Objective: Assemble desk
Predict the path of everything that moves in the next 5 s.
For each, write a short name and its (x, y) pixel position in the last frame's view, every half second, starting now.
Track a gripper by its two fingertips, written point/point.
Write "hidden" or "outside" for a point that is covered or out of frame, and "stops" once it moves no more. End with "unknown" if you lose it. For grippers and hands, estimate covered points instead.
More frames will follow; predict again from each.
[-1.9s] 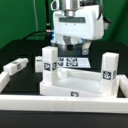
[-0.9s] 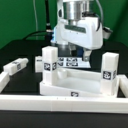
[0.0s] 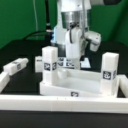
white desk top with attached legs: (80, 80) (80, 80) (81, 81) (81, 82) (82, 82) (86, 82) (84, 81) (82, 78) (83, 77) (86, 75) (87, 74)
gripper: (81, 61)/(79, 68) (81, 70)/(77, 78) (80, 72)/(78, 77) (79, 74)/(79, 75) (79, 74)/(79, 75) (79, 74)/(79, 75) (69, 73)/(69, 74) (63, 73)/(64, 74) (60, 73)/(62, 74) (64, 74)/(66, 74) (62, 74)/(64, 74)

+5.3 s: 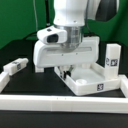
white desk top with attached legs: (86, 74) (82, 74) (77, 74) (69, 73) (78, 76) (86, 80) (87, 81) stops
gripper: (65, 77)/(67, 77) (63, 78)/(65, 78) (68, 82)/(69, 81) (71, 82)/(71, 82) (83, 85)/(83, 84) (95, 93)/(95, 92) (92, 94)/(91, 87) (87, 84)/(87, 72) (77, 75)/(79, 64) (54, 72)/(67, 64) (41, 66)/(62, 62)

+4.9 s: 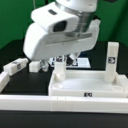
gripper: (47, 68)/(67, 63) (13, 57)/(38, 57) (17, 59)/(40, 62) (10, 59)/(30, 62) (11, 61)/(30, 63) (16, 59)/(32, 62) (17, 58)/(34, 59) (21, 58)/(37, 59) (24, 61)/(40, 62) (25, 65)/(41, 67) (26, 65)/(42, 67)

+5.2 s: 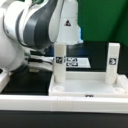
white desk leg: (37, 64) (34, 61) (30, 58) (28, 56) (26, 53) (27, 53) (26, 56) (47, 53) (62, 51) (96, 53) (109, 54)
gripper: (27, 66)/(40, 67) (30, 66)/(37, 67) (22, 59)/(30, 60) (19, 59)/(27, 60) (18, 48)/(27, 48) (16, 47)/(26, 48) (23, 41)/(34, 42) (41, 33)/(52, 34) (55, 34)/(67, 34) (90, 35)/(102, 34) (103, 37)/(115, 36)

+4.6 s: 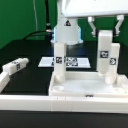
white desk leg: (104, 53) (110, 54) (116, 59) (119, 61) (122, 64) (124, 67) (124, 68) (123, 69) stops
gripper: (98, 36)/(110, 35) (105, 36)/(117, 36) (112, 41)/(124, 40) (120, 43)/outside (120, 46)/outside (121, 48)/outside (120, 51)/outside (120, 52)/outside (113, 52)/outside (111, 42)/outside (109, 43)/outside

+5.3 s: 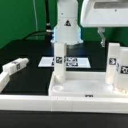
white desk leg: (124, 69) (124, 69) (124, 69) (124, 69) (123, 69) (121, 70) stops
gripper: (109, 46)/outside (110, 46)/outside (113, 51)/outside (120, 52)/outside (120, 52)/outside (119, 52)/outside (119, 53)/(127, 55) (116, 52)/outside (113, 54)/outside (111, 55)/outside (109, 56)/outside

